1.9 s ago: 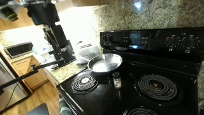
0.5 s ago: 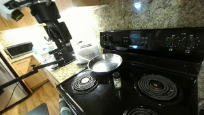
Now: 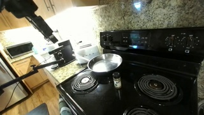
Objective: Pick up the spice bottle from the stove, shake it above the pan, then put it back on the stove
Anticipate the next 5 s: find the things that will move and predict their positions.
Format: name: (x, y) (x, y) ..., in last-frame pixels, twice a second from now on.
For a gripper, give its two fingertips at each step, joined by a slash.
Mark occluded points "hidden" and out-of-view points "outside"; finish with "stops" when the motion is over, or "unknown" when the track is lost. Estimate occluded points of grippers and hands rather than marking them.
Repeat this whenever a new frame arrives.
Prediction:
gripper: (57, 43)/(49, 38) (55, 37)/(46, 33) (61, 27)/(51, 25) (57, 3)/(46, 3) (57, 0)/outside outside outside outside (119, 13)/(108, 18) (120, 17)/(109, 23) (121, 20)/(109, 25)

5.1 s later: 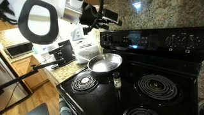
gripper: (121, 24)/(109, 28) (134, 38)/(119, 39) (151, 68)/(131, 64) (152, 73)/(131, 68) (147, 74)/(128, 70) (125, 75)/(111, 72) (110, 72)/(99, 70) (114, 75)/(103, 72) (114, 75)/(103, 72) (111, 81)/(100, 77) (115, 82)/(102, 79)

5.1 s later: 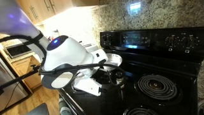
gripper: (115, 81)/(102, 78) (116, 79)/(104, 76) (120, 76)/(108, 74) (122, 73)/(110, 71) (124, 71)/(112, 70) (125, 71)/(112, 70) (129, 73)/(116, 71) (132, 84)/(118, 80) (130, 87)/(117, 83) (127, 82)/(114, 79) (124, 79)/(116, 77)

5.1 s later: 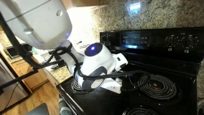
spice bottle with black cap: (119, 80) (118, 76) (123, 59) (128, 40) (132, 27) (135, 23) (143, 13) hidden (126, 19) (131, 19) (131, 21)
gripper: (124, 80)/(117, 78) (123, 76)/(117, 74) (129, 53)/(123, 53) (141, 23)/(134, 25) (136, 26)/(129, 28) (137, 26)/(131, 28) outside outside/(137, 4) (127, 23)/(122, 27) (127, 31)/(122, 34) (142, 11)/(136, 16)

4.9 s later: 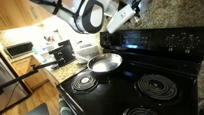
spice bottle with black cap: (134, 19) (124, 25) (114, 31) (115, 24) (117, 15) (118, 8) (114, 22) (118, 23) (119, 20) (115, 21) (112, 22)
gripper: (139, 16)/(133, 21) (137, 16)/(132, 21) (119, 28)/(115, 32) (115, 31)/(111, 35) (127, 9)/(123, 14) (123, 5)/(120, 10) (115, 22)/(112, 26) (123, 24)/(118, 28) (129, 11)/(125, 15) (120, 16)/(117, 20) (115, 20)/(112, 24)

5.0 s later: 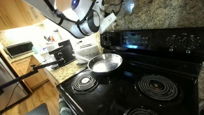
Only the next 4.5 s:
spice bottle with black cap: (112, 22) (114, 25) (118, 29) (121, 35) (122, 39) (121, 42) (120, 45) (119, 47) (120, 47) (122, 45)
gripper: (115, 20)/(112, 24) (118, 23)/(114, 26) (121, 28)/(118, 31) (124, 33)/(120, 37) (126, 41)/(122, 44) (116, 47)/(112, 50) (121, 46)/(117, 49) (124, 45)/(121, 49) (120, 49)/(117, 52) (126, 45)/(123, 49)

